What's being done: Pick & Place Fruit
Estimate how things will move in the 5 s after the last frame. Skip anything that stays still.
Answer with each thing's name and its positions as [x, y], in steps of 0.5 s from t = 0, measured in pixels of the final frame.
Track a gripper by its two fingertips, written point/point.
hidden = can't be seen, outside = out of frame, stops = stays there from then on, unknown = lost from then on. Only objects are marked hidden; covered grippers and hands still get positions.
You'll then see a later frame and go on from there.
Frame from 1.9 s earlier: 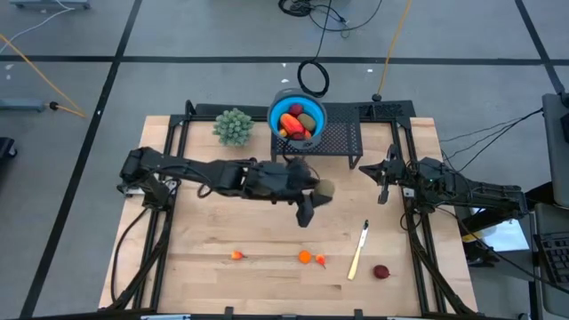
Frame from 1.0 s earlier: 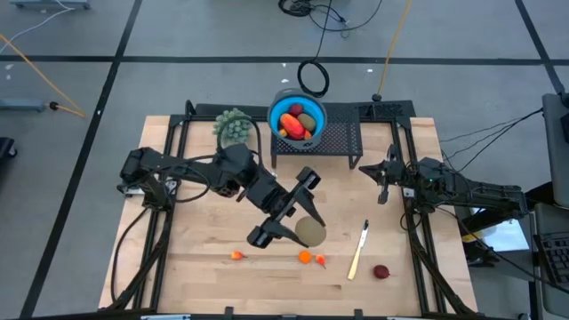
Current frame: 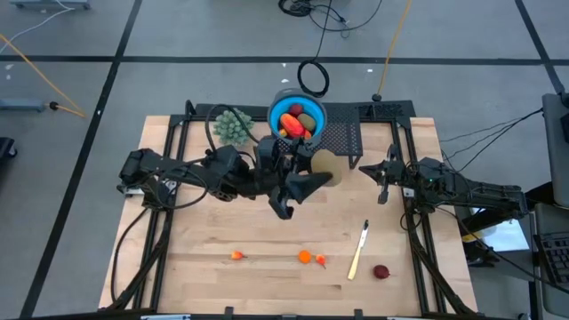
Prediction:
brown kiwi: [326, 167] [327, 178] [315, 144] [303, 111] [300, 101] [300, 101] [298, 102] [293, 102] [289, 102] [285, 101] [284, 101]
robot's left gripper: [334, 158]/[330, 173] [338, 173]/[343, 183] [317, 142]/[325, 148] [302, 104]/[310, 113] [294, 93]/[301, 102] [292, 97]/[298, 106] [303, 103]/[309, 112] [293, 101]/[299, 110] [291, 102]/[297, 111] [284, 103]/[291, 111] [285, 100]/[292, 109]

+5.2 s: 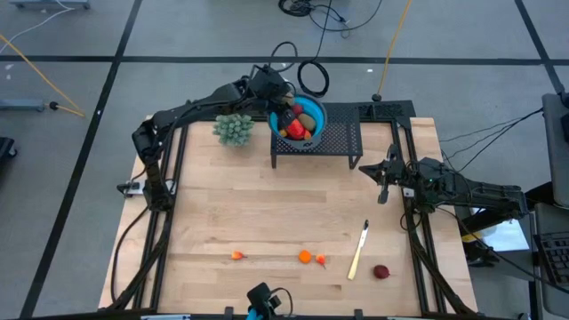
robot's left gripper: [284, 98]/[291, 107] [282, 100]/[289, 109] [283, 99]/[292, 112] [284, 99]/[293, 114] [294, 137]/[299, 145] [297, 167]/[298, 167] [281, 215]/[281, 215] [251, 255]/[251, 256] [234, 256]/[234, 257] [233, 249]/[234, 260] [234, 244]/[235, 261]
robot's right gripper: [359, 168]/[359, 168] [359, 168]/[359, 168] [359, 168]/[359, 168] [359, 168]/[359, 168] [359, 168]/[359, 168] [358, 176]/[358, 176] [358, 183]/[358, 183] stops

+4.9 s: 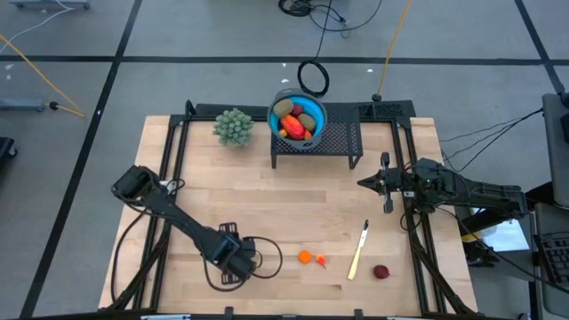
small red-orange fruit: hidden hidden hidden hidden hidden hidden hidden [279, 194] [280, 173] [282, 151] [287, 149]
robot's left gripper: [234, 245]/[235, 262] [232, 247]/[232, 262] [233, 249]/[233, 259] [237, 251]/[237, 260] [237, 252]/[238, 256] [260, 233]/[261, 238] [295, 214]/[295, 219] [289, 196]/[287, 203] [276, 194]/[272, 201] [283, 143]/[282, 147] [280, 133]/[280, 135]

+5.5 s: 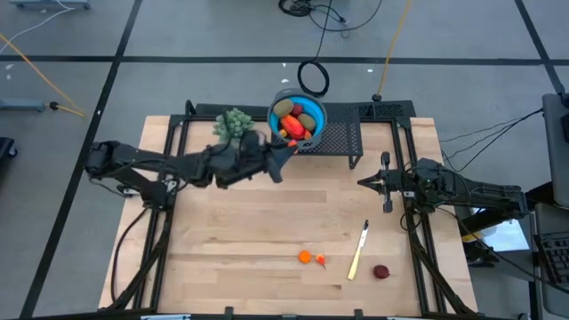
small red-orange fruit: [292, 146] [294, 124] [295, 112] [293, 118] [292, 124] [291, 124] [291, 123] [289, 123] [286, 128] [284, 133] [284, 133]
robot's left gripper: [295, 143]/[297, 145] [289, 117]/[292, 120] [303, 109]/[306, 113] [298, 120]/[300, 124] [288, 124]/[289, 129] [283, 125]/[284, 129] [284, 122]/[285, 130] [288, 109]/[292, 120] [294, 135]/[296, 138] [308, 167]/[308, 168] [317, 195]/[318, 195]
robot's right gripper: [358, 182]/[358, 182] [358, 182]/[358, 182] [358, 177]/[358, 177] [358, 177]/[358, 177] [358, 177]/[358, 177] [358, 177]/[358, 177] [358, 177]/[358, 177] [358, 177]/[358, 177] [358, 177]/[358, 177] [360, 197]/[360, 197] [363, 205]/[363, 205]

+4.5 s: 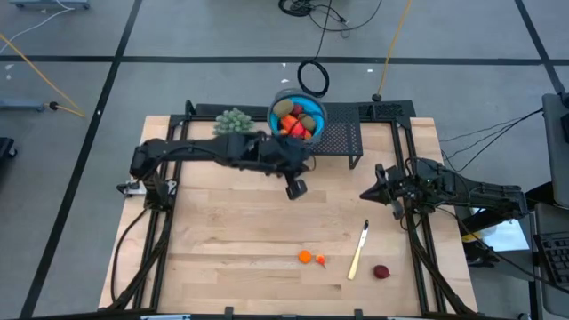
robot's left gripper: [308, 167]/[308, 168] [317, 195]/[318, 195] [309, 198]/[309, 198] [276, 193]/[276, 193] [248, 186]/[248, 186] [236, 182]/[236, 182] stops
robot's right gripper: [360, 197]/[360, 197] [363, 205]/[363, 205] [360, 213]/[360, 213] [350, 221]/[350, 221] [346, 238]/[346, 238] [360, 256]/[360, 256] [377, 269]/[377, 269] [381, 268]/[382, 262] [388, 273]/[395, 259] [389, 271]/[396, 258] [385, 275]/[395, 257]

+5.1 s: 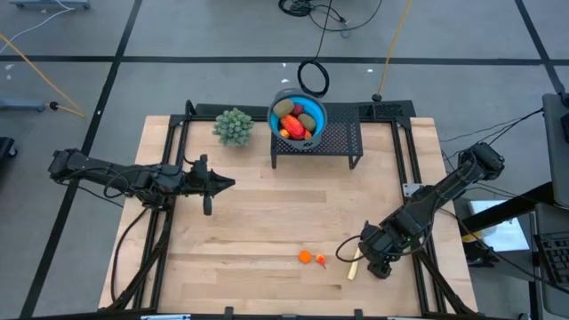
dark red plum: hidden hidden hidden hidden [380, 271] [381, 271] [381, 268] [368, 243] [360, 218] [357, 206] [355, 199]
robot's right gripper: [382, 273]/[393, 254] [382, 277]/[393, 256] [381, 280]/[391, 260] [381, 279]/[387, 257] [380, 282]/[385, 259] [379, 277]/[383, 261] [381, 277]/[384, 266] [361, 246]/[361, 236] [357, 221]/[358, 208] [352, 209]/[355, 195] [350, 203]/[353, 189]

